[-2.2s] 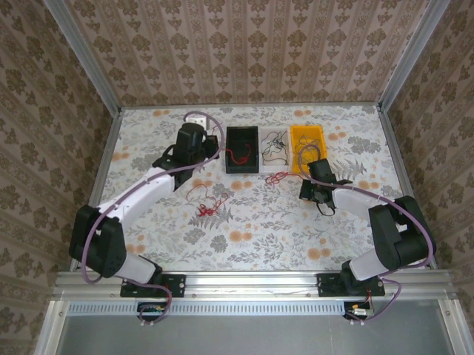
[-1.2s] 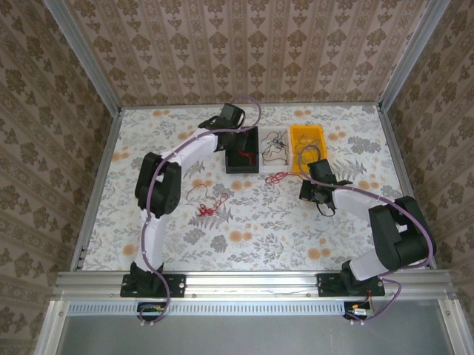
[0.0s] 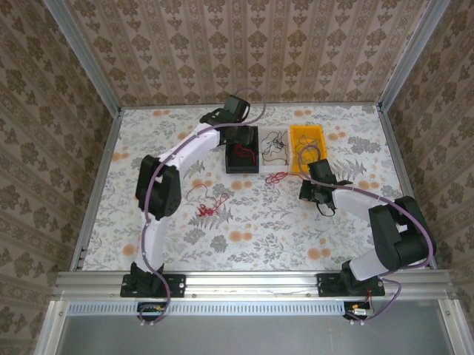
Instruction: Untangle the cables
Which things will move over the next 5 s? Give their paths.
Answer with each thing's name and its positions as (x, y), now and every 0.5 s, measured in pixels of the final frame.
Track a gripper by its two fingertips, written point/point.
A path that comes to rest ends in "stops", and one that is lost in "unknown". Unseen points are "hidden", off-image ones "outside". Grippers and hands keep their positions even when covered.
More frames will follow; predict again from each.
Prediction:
red cable: (280, 177) (259, 184) (247, 209) (247, 207) (246, 199) (241, 170) (236, 136) (240, 141) (241, 143) (242, 145) (243, 146)
robot's left gripper: (236, 134)/(247, 135) (196, 147)/(208, 145) (192, 159)/(203, 156) (191, 162)/(202, 158) (191, 165)/(202, 161) (188, 167)/(199, 163) (186, 170)/(197, 165) (186, 170)/(197, 165) (187, 169)/(197, 165) (187, 170)/(198, 165) (188, 172)/(199, 169)
robot's right gripper: (308, 191)/(308, 191) (286, 199)/(287, 199) (268, 194)/(282, 189) (246, 213)/(257, 204) (244, 209)/(244, 209) (239, 157)/(239, 157) (234, 129)/(235, 129) (244, 136)/(245, 136) (244, 138)/(245, 138) (238, 146)/(246, 145) (236, 131)/(249, 129)

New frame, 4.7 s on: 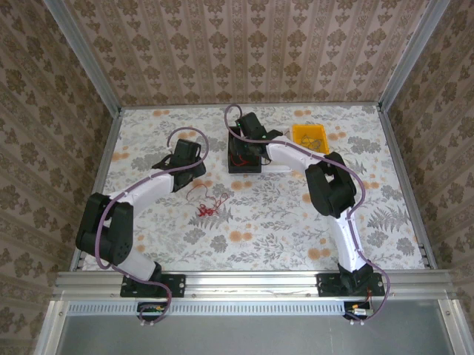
long thin red cable: (207, 200) (207, 200) (207, 200) (207, 200) (207, 200) (207, 200) (209, 198) (211, 196) (213, 192) (254, 183) (313, 177)
small knotted red cable: (206, 211) (206, 211) (206, 211) (206, 211) (206, 211) (206, 210) (209, 205) (212, 201) (213, 196) (253, 187) (313, 180)
robot's left gripper: (187, 170)/(198, 165) (190, 181)/(201, 178) (202, 197)/(213, 196) (206, 199)/(208, 198) (211, 157)/(211, 157) (186, 177)/(194, 175) (183, 199)/(194, 196) (195, 208)/(206, 206) (206, 200)/(207, 200) (201, 197)/(201, 197) (200, 195)/(200, 195)
robot's right gripper: (236, 145)/(247, 144) (242, 136)/(254, 134) (249, 155)/(261, 152) (250, 153)/(262, 150) (250, 154)/(263, 152) (210, 192)/(220, 183) (215, 209)/(225, 197) (223, 199)/(223, 199) (226, 199)/(226, 199) (273, 152)/(273, 152) (308, 134)/(308, 134)

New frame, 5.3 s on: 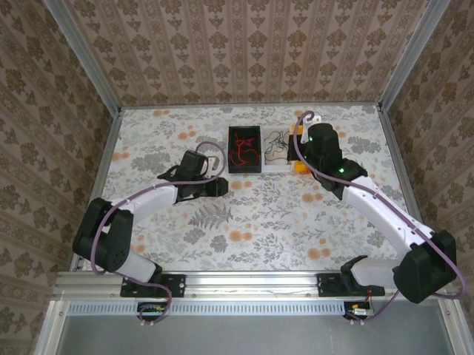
long thin red cable: hidden (250, 169) (270, 185) (271, 185) (268, 183) (258, 173) (253, 182) (246, 195) stops
small knotted red cable: hidden (242, 179) (276, 183) (276, 183) (273, 180) (259, 172) (252, 185) (246, 197) hidden (237, 198) (236, 175)
robot's left gripper: (217, 187)/(226, 187) (221, 182)/(233, 186) (232, 187)/(244, 193) (254, 181)/(264, 188) (253, 186)/(254, 186) (188, 179)/(188, 179) (177, 181)/(177, 181) (188, 192)/(188, 192) (190, 189)/(191, 189) stops
robot's right gripper: (292, 136)/(293, 136) (271, 138)/(271, 138) (265, 159)/(265, 159) (272, 159)/(272, 159) (288, 155)/(288, 155) (327, 156)/(327, 156) (325, 171)/(326, 171) (306, 180)/(319, 185) (237, 202)/(248, 195) (240, 201)/(242, 199) (240, 168)/(240, 168)

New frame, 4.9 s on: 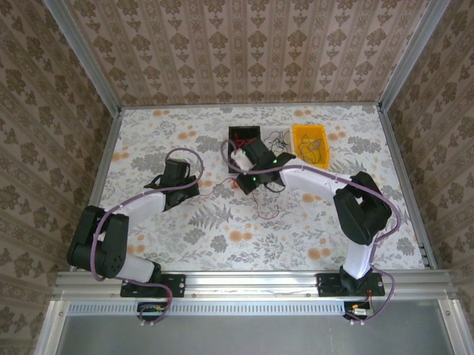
long thin red cable: (245, 196) (246, 196) (247, 183) (238, 145) (229, 107) (234, 112) (237, 124) (230, 131) (231, 136) (244, 138) (246, 143)
small knotted red cable: (236, 183) (237, 145) (237, 150) stops
robot's left gripper: (192, 186)/(193, 186) (195, 183)/(195, 183) (205, 140)/(205, 140) (209, 86)/(209, 86) (208, 46)/(209, 46) (216, 38)/(216, 38) (219, 75)/(219, 75) (191, 76)/(191, 76) (203, 79)/(203, 79) (243, 108)/(243, 108) (230, 143)/(231, 143)
robot's right gripper: (240, 183)/(241, 183) (241, 138)/(251, 134) (272, 150)/(283, 148) (286, 144)/(298, 144) (287, 149)/(298, 149) (289, 150)/(300, 149) (291, 150)/(302, 150) (291, 150)/(302, 150) (290, 150)/(302, 150) (291, 152)/(302, 153) (291, 155)/(303, 155)

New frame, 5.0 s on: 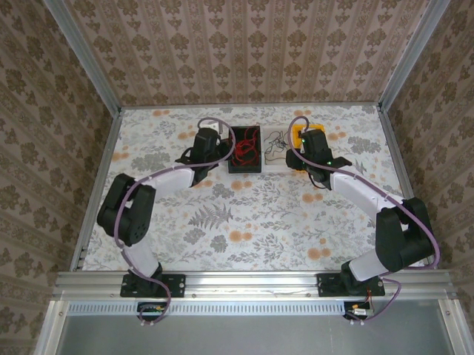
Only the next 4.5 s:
robot's left gripper: (231, 143)/(231, 143) (223, 132)/(223, 132) (233, 129)/(233, 129) (243, 140)/(243, 140) (243, 151)/(247, 152) (236, 127)/(248, 128) (168, 153)/(194, 148) (125, 189)/(152, 182) (133, 172)/(158, 168) (135, 171)/(161, 168)
robot's right gripper: (291, 155)/(303, 155) (291, 155)/(303, 155) (291, 154)/(303, 155) (293, 155)/(304, 156) (293, 156)/(305, 156) (294, 156)/(305, 156) (313, 156)/(329, 158) (321, 163)/(347, 164) stops

